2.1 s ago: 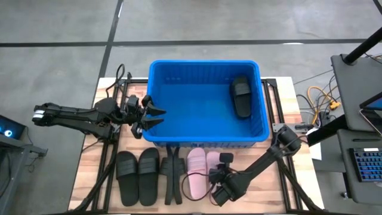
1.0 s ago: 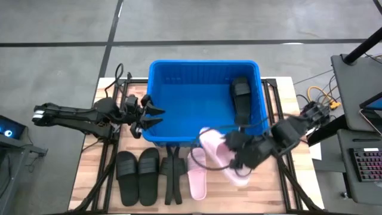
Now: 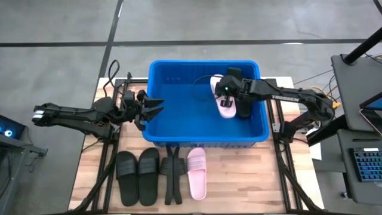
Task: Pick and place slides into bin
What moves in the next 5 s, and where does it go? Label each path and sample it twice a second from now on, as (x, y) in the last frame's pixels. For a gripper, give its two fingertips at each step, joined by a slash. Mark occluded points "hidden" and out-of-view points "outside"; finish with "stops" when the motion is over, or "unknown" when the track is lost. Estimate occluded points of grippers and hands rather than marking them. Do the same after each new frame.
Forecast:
robot's left gripper: (162, 100)/(162, 106) (163, 100)/(163, 106) (163, 100)/(163, 106) (163, 101)/(163, 106) (163, 101)/(163, 106) (163, 101)/(163, 106) (163, 101)/(163, 106) (162, 100)/(161, 105) (158, 107)/(155, 113) stops
robot's right gripper: (222, 85)/(222, 84) (220, 87)/(220, 87) (222, 89)/(222, 89) (223, 89)/(223, 89) (224, 92)/(225, 86) (226, 93)/(227, 83) (221, 95)/(224, 87) (211, 98)/(214, 90) (209, 133)/(213, 123) (201, 174)/(201, 163) (202, 175)/(201, 166)

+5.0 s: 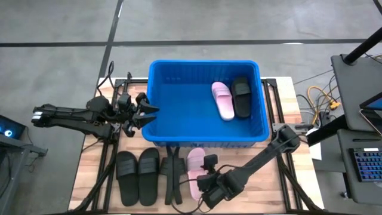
pink slide sandal: (197, 173) (198, 173) (202, 173) (209, 172) (219, 141) (224, 103) (221, 94) (224, 94) stops
robot's left gripper: (158, 109)/(156, 116) (159, 109)/(156, 116) (159, 109)/(156, 116) (159, 110)/(156, 116) (159, 109)/(156, 115) (159, 99)/(158, 105) (159, 95)/(159, 101) (161, 95)/(161, 101) stops
robot's right gripper: (202, 175)/(201, 166) (200, 168)/(200, 160) (206, 164)/(206, 164) (213, 174)/(213, 174) (220, 114)/(220, 114) (224, 89)/(224, 89) (223, 83)/(223, 83) (225, 83)/(225, 83) stops

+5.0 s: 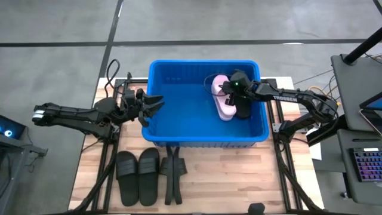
robot's left gripper: (162, 96)/(163, 101) (162, 96)/(163, 101) (162, 96)/(163, 101) (162, 96)/(163, 101) (162, 96)/(163, 101) (162, 97)/(163, 102) (160, 96)/(161, 101) (159, 99)/(157, 105) (161, 115)/(156, 121) (162, 140)/(159, 146) (166, 144)/(165, 151)
robot's right gripper: (226, 84)/(226, 84) (226, 85)/(226, 85) (226, 86)/(226, 86) (227, 89)/(228, 86) (229, 93)/(231, 85) (231, 91)/(233, 81) (234, 86)/(238, 77) (223, 87)/(228, 79) (225, 99)/(231, 90) (227, 100)/(235, 91) (229, 112)/(233, 101)

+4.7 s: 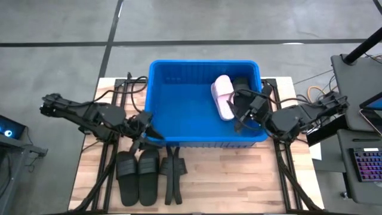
robot's left gripper: (165, 140)/(162, 146) (163, 156)/(163, 163) (150, 169)/(152, 176) (147, 173)/(149, 180) (145, 167)/(147, 175) (145, 169)/(147, 176) (144, 167)/(146, 174) (144, 166)/(144, 168) (139, 163)/(139, 164) (139, 166)/(139, 167) (136, 164)/(136, 164)
robot's right gripper: (228, 100)/(236, 90) (234, 113)/(238, 103) (233, 114)/(238, 104) stops

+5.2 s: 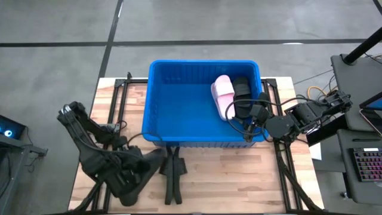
black slide sandal: (144, 175) (160, 153) (180, 120) (200, 97) (205, 97) (202, 94) (202, 98) (202, 102) stops
robot's left gripper: (140, 159)/(140, 159) (156, 137)/(156, 137) (171, 101)/(171, 101) (191, 81)/(191, 81) (196, 85)/(196, 85) (193, 82)/(193, 82) (193, 87)/(193, 87) (193, 91)/(193, 91) (194, 90)/(194, 91) (196, 91)/(201, 95) (202, 90)/(208, 98)
robot's right gripper: (233, 116)/(237, 107) (233, 116)/(237, 106) (237, 105)/(244, 100) (252, 94)/(259, 88) (260, 89)/(267, 84) (256, 91)/(263, 86) (255, 92)/(263, 86) stops

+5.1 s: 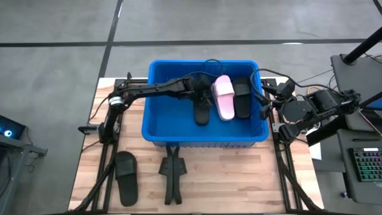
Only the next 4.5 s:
robot's left gripper: (200, 90)/(206, 97) (193, 101)/(196, 107) (191, 115)/(192, 119) (154, 142)/(155, 148) (138, 160)/(139, 166) (127, 161)/(130, 169) (129, 169)/(131, 180) (125, 168)/(127, 179) (122, 162)/(126, 171) (123, 163)/(125, 168)
robot's right gripper: (255, 94)/(261, 87) (256, 93)/(263, 87) (256, 93)/(263, 86) (256, 93)/(263, 87) (252, 95)/(259, 89) (245, 99)/(252, 93) stops

